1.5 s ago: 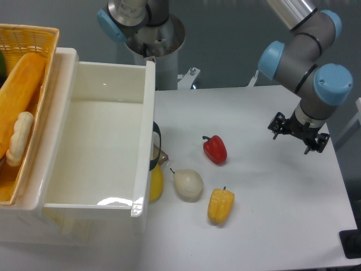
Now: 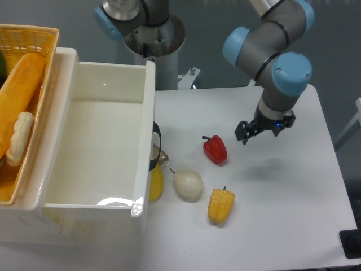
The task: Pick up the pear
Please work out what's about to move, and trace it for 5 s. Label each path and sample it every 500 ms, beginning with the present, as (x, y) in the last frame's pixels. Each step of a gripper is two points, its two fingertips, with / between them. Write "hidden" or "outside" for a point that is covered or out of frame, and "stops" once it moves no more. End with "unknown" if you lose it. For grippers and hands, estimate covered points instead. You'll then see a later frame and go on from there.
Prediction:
pale whitish pear: (188, 185) (188, 185) (188, 185) (188, 185) (188, 185) (188, 185) (188, 185) (191, 183) (203, 177) (228, 163) (246, 155)
gripper: (273, 132)/(245, 140) (246, 146)/(222, 160) (226, 154)/(204, 172) (211, 167)/(190, 185) (204, 171)/(183, 190) (203, 173)/(182, 191) (199, 175)/(178, 193) (196, 180)/(188, 186) (202, 178)/(198, 181) (223, 164)/(218, 167) (264, 151)/(259, 152)

